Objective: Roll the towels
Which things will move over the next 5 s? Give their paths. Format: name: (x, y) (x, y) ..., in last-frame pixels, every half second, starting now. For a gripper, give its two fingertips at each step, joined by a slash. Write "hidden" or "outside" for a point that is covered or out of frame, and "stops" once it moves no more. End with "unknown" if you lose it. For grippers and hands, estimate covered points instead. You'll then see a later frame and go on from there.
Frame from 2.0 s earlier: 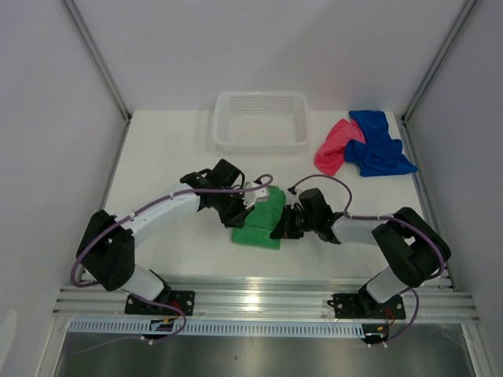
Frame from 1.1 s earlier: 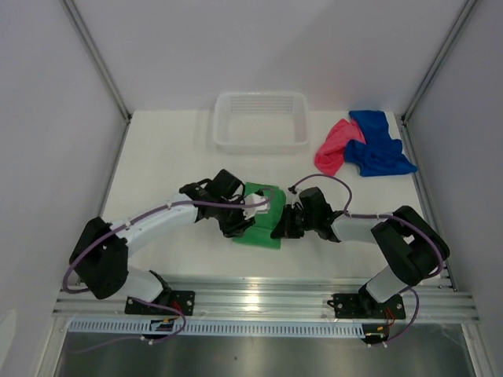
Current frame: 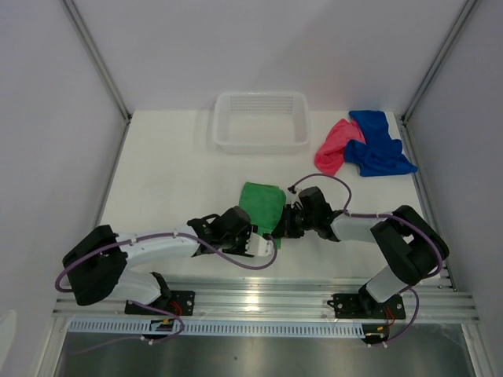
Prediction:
green towel: (259, 216) (260, 216) (260, 215) (257, 215) (257, 216) (256, 216) (257, 217) (259, 218) (260, 219) (260, 221) (257, 227)
robot's left gripper: (242, 232)/(241, 245) (242, 230)/(241, 240) (239, 234)/(239, 234) (237, 238)/(237, 238) (239, 238)/(239, 238) (240, 239)/(240, 239) (240, 239)/(240, 239) (237, 234)/(237, 243) (234, 233)/(235, 243) (232, 239)/(234, 248) (234, 249)/(234, 249)
robot's right gripper: (272, 235)/(273, 235) (272, 235)/(273, 235) (275, 234)/(278, 234) (277, 242)/(281, 233) (274, 250)/(276, 235) (271, 247)/(273, 232) (270, 241)/(270, 240) (267, 243)/(267, 243) (270, 242)/(270, 242) (271, 245)/(271, 245) (273, 248)/(273, 248)

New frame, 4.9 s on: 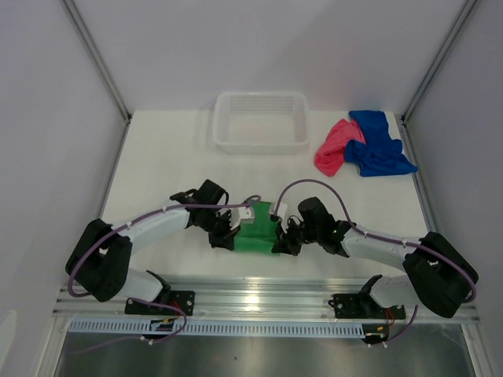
robot's left gripper: (234, 248)/(234, 248) (230, 238)/(231, 249) (238, 226)/(238, 244) (241, 236)/(240, 252) (240, 250)/(240, 252) (242, 238)/(242, 241) (242, 238)/(242, 238) (242, 238)/(242, 238) (239, 234)/(241, 237) (234, 210)/(239, 220) (241, 231)/(240, 248)
robot's right gripper: (272, 248)/(272, 248) (275, 247)/(275, 247) (275, 247)/(275, 247) (275, 247)/(275, 247) (277, 247)/(277, 247) (280, 243)/(280, 243) (281, 240)/(288, 236) (276, 236)/(276, 236) stops

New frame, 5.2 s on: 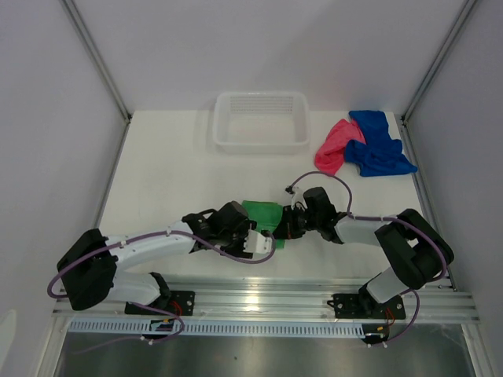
robot's left gripper: (242, 232)/(240, 249) (245, 233)/(243, 249) (247, 232)/(247, 235) (245, 232)/(245, 232) (243, 234)/(243, 234) (244, 235)/(244, 235) (243, 236)/(243, 236) (240, 235)/(240, 244) (237, 235)/(237, 246) (235, 231)/(237, 245) (235, 242)/(235, 243)
robot's right gripper: (272, 235)/(272, 235) (273, 235)/(273, 235) (274, 233)/(275, 233) (277, 230)/(282, 224) (280, 249)/(283, 235) (277, 245)/(279, 229) (272, 240)/(273, 231) (272, 238)/(272, 237) (271, 241)/(272, 240) (273, 241)/(273, 240) (272, 248)/(273, 247)

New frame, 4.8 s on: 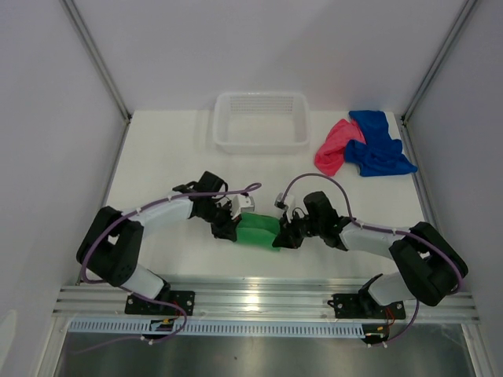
green towel: (259, 232) (259, 236) (258, 231) (258, 229) (256, 227) (255, 226) (256, 225) (256, 223) (256, 223) (255, 221) (255, 219)
robot's left gripper: (236, 238)/(236, 239) (236, 236)/(237, 239) (237, 229)/(237, 229) (235, 226)/(237, 228) (226, 208)/(232, 218) (251, 211)/(255, 221) (251, 214)/(254, 218) (251, 214)/(254, 218) (249, 212)/(254, 218) (243, 203)/(250, 211) (232, 200)/(240, 208)
robot's right gripper: (273, 243)/(273, 242) (276, 243)/(276, 242) (275, 235)/(277, 234) (274, 232)/(274, 231) (273, 229)/(273, 229) (273, 227)/(273, 227) (274, 222)/(278, 221) (281, 216)/(285, 215) (268, 222)/(269, 221) (268, 217)/(269, 217) (269, 214)/(270, 214)

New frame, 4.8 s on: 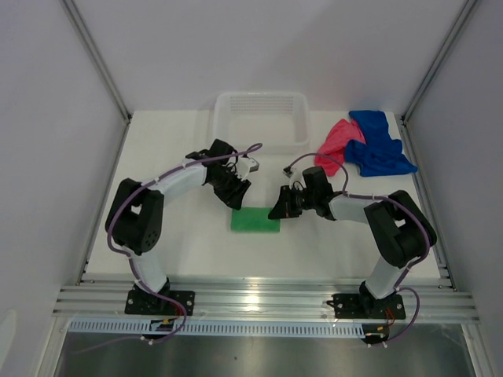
green towel: (255, 219) (255, 218) (255, 218) (255, 218) (255, 216) (254, 215) (250, 213) (244, 207) (241, 202) (241, 189) (238, 112)
robot's left gripper: (233, 201)/(240, 208) (240, 189)/(247, 203) (253, 209)/(254, 230) (253, 211)/(253, 231) (253, 212)/(254, 228) (252, 213)/(253, 222) (247, 209)/(250, 217) (241, 206)/(245, 213) (235, 199)/(240, 206) (235, 192)/(240, 198) (235, 99)/(243, 103)
robot's right gripper: (269, 216)/(270, 216) (268, 212)/(269, 212) (268, 213)/(269, 213) (268, 213)/(269, 213) (270, 211)/(271, 211) (277, 203)/(279, 203) (290, 198)/(292, 198) (298, 200)/(301, 200) (304, 200)/(307, 200) (302, 201)/(305, 201) (294, 182)/(297, 182)

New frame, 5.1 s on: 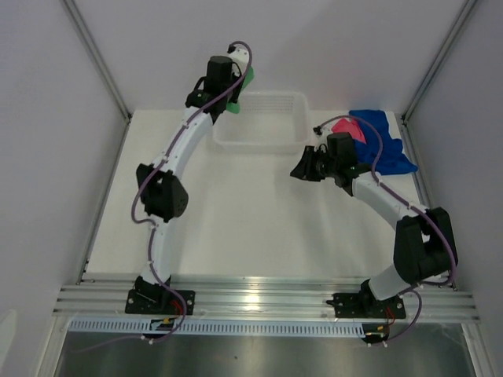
green towel: (237, 89) (228, 119) (233, 119) (240, 119) (246, 120) (247, 119) (248, 120) stops
robot's left gripper: (228, 87)/(236, 91) (222, 120)/(229, 122) (231, 119)/(238, 121) (241, 121)/(247, 124) (243, 120)/(248, 125) (243, 121)/(248, 126) (244, 118)/(249, 124) (247, 121)/(256, 131) (252, 116)/(265, 128) (237, 95)/(252, 106) (227, 108)/(242, 123)
robot's right gripper: (291, 174)/(295, 174) (302, 109)/(306, 110) (264, 107)/(271, 111) (252, 106)/(257, 115) (253, 109)/(259, 121) (250, 110)/(254, 122) (252, 111)/(254, 115) (255, 113)/(256, 117) (258, 111)/(259, 114) (258, 108)/(259, 110) (256, 107)/(256, 109)

